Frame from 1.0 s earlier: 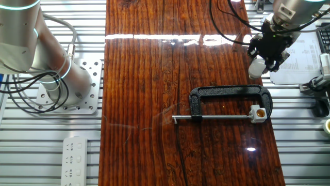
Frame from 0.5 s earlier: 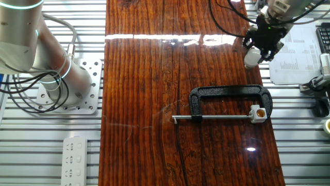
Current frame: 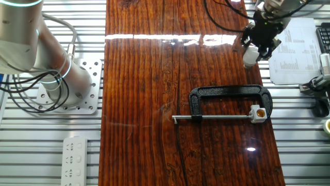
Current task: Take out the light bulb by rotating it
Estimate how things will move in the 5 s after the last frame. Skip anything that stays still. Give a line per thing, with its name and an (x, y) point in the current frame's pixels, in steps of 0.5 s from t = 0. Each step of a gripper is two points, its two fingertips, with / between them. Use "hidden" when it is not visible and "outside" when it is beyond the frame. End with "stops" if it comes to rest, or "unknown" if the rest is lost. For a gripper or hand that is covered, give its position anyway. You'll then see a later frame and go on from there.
white light bulb: (251, 57) (250, 59) (248, 61) (244, 62) (240, 63) (238, 64) stops
gripper: (246, 53)/(257, 59) (246, 54)/(257, 60) (242, 58)/(254, 62) (238, 59)/(251, 61) (235, 59)/(248, 60) (233, 60)/(245, 61) stops

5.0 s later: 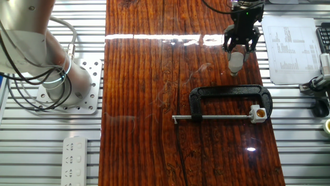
white light bulb: (236, 63) (232, 61) (229, 59) (226, 57) stops
gripper: (231, 59)/(243, 60) (229, 59)/(245, 60) (229, 59)/(246, 59) (234, 63)/(246, 64) (240, 65)/(250, 67) (251, 67)/(251, 67) (255, 75)/(255, 75) (260, 87)/(260, 87) (262, 89)/(262, 89) (259, 90)/(259, 90) (246, 91)/(246, 91)

